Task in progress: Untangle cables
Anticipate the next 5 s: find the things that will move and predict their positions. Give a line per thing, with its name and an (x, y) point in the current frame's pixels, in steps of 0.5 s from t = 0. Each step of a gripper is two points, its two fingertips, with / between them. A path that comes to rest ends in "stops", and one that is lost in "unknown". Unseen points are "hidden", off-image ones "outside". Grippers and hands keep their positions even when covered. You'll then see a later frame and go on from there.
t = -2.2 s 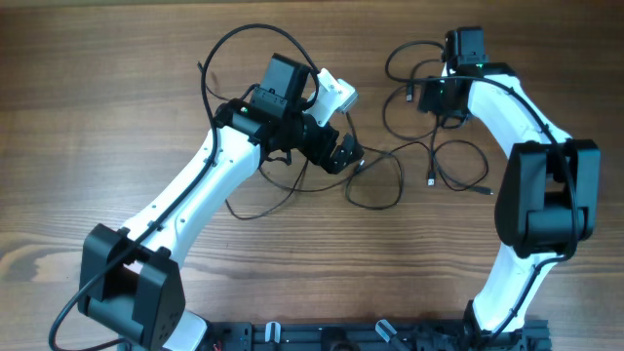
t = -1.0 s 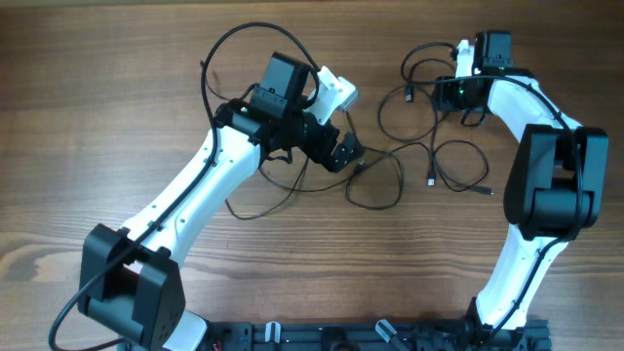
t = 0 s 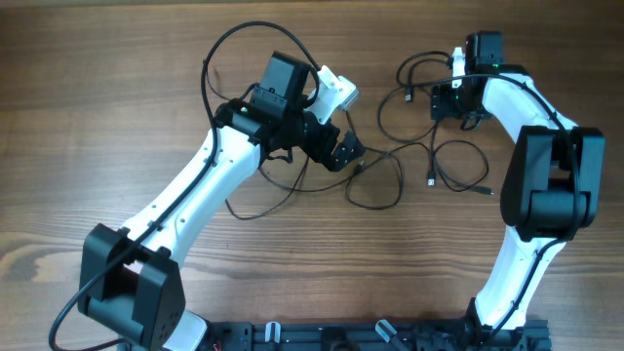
thick black USB cable: (417, 122) (422, 124) (408, 122) (435, 112) (463, 102) (485, 138) (502, 166) stops
long thin black cable: (357, 159) (357, 159) (357, 159) (349, 152) (341, 144) (349, 152) (355, 159) stops
robot's right gripper: (435, 110)/(465, 110) (448, 112)/(449, 112) (435, 107)/(436, 107) (453, 85)/(453, 85) (581, 41)/(581, 41) outside outside (573, 114)/(601, 146) (552, 146)/(579, 178) (540, 179)/(564, 210) (548, 207)/(551, 211)

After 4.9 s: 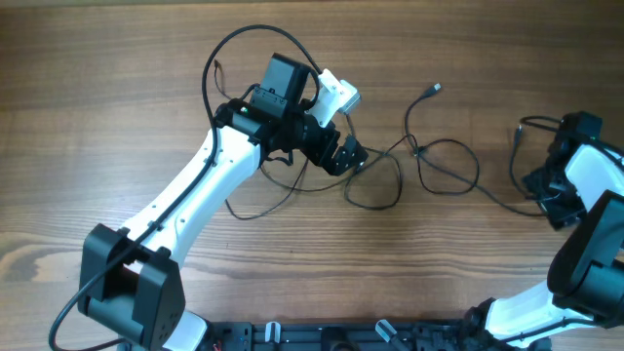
thick black USB cable: (502, 166) (495, 169) (472, 157) (448, 146) (445, 146) (447, 150) (449, 154) (450, 156) (456, 163) (457, 157) (462, 138)
robot's right gripper: (541, 197)/(560, 223) (528, 188)/(528, 188) (492, 133)/(492, 133) (453, 137)/(454, 138) (438, 150)/(459, 154) (437, 167)/(459, 170) (431, 171)/(453, 172) (438, 178)/(460, 178) (451, 179)/(451, 179) (456, 162)/(456, 162) (508, 113)/(508, 113)

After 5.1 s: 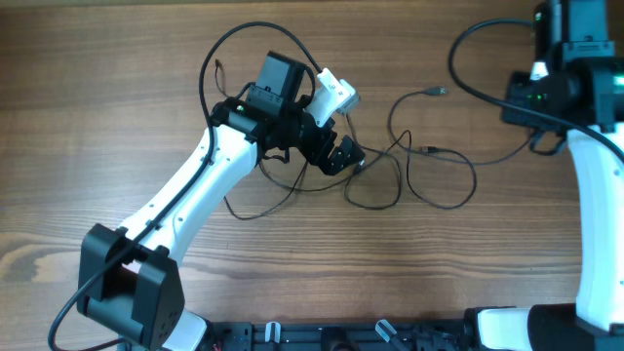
thick black USB cable: (463, 135) (466, 119) (448, 119) (441, 125) (438, 126) (438, 126) (438, 126) (470, 155) (502, 185) (534, 214) (543, 228)
robot's right gripper: (535, 106)/(535, 106) (525, 47)/(526, 47) (435, 86)/(436, 86) (435, 129)/(441, 130) (446, 145)/(465, 152) (444, 134)/(464, 145) (452, 143)/(459, 147) (452, 147)/(452, 147) (487, 97)/(487, 97) outside outside

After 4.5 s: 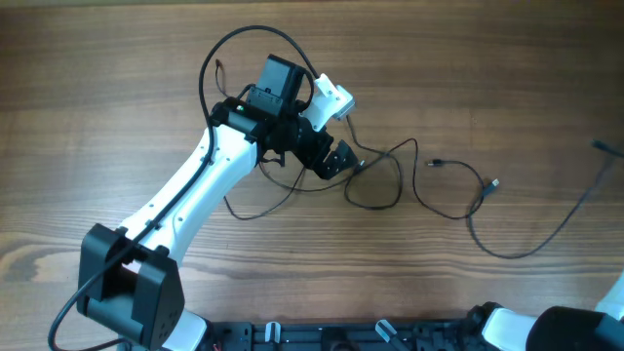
thick black USB cable: (534, 214) (543, 228) (551, 240) (551, 244) (551, 246) (551, 246) (551, 246) (551, 246) (551, 246) (551, 246) (597, 219)
robot's right gripper: outside outside outside outside (576, 191)/(592, 218) (574, 218)/(588, 246) (571, 243)/(583, 272) (568, 259)/(578, 290) (568, 262)/(574, 285) (568, 269)/(569, 269) outside

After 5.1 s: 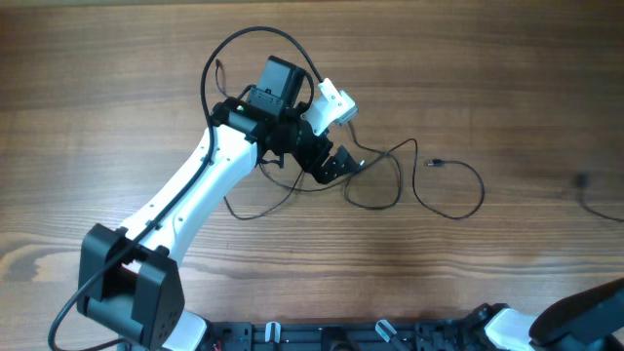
thick black USB cable: (606, 214) (621, 240) (620, 232) hidden hidden (617, 238) (615, 241) (615, 241) (615, 241) hidden hidden
long thin black cable: (356, 167) (356, 167) (356, 167) (356, 167) (356, 167) (356, 167) (356, 167) (357, 164) (379, 158) (453, 178) (441, 177)
robot's left gripper: (329, 134)/(355, 167) (330, 130)/(356, 164) (330, 130)/(356, 163) (324, 122)/(355, 153) (235, 100)/(289, 112) (180, 112)/(233, 107) (206, 118)/(255, 117) (209, 118)/(257, 118) stops
robot's right gripper: outside outside outside outside (524, 98)/(568, 127) (384, 124)/(430, 126) (371, 148)/(414, 151) (405, 157)/(405, 157) (436, 111)/(436, 111) (544, 102)/(545, 102) (432, 121)/(432, 121)

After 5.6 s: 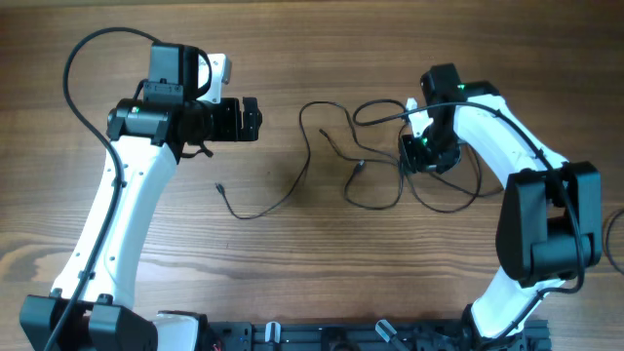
robot's right gripper: (401, 172)/(420, 169) (401, 173)/(419, 168) (399, 170)/(428, 157) (402, 177)/(427, 165) (414, 173)/(422, 169) (420, 174)/(421, 174) (425, 150)/(426, 150) (414, 153)/(429, 148) (407, 165)/(421, 160) (404, 170)/(418, 166) (404, 173)/(419, 168)

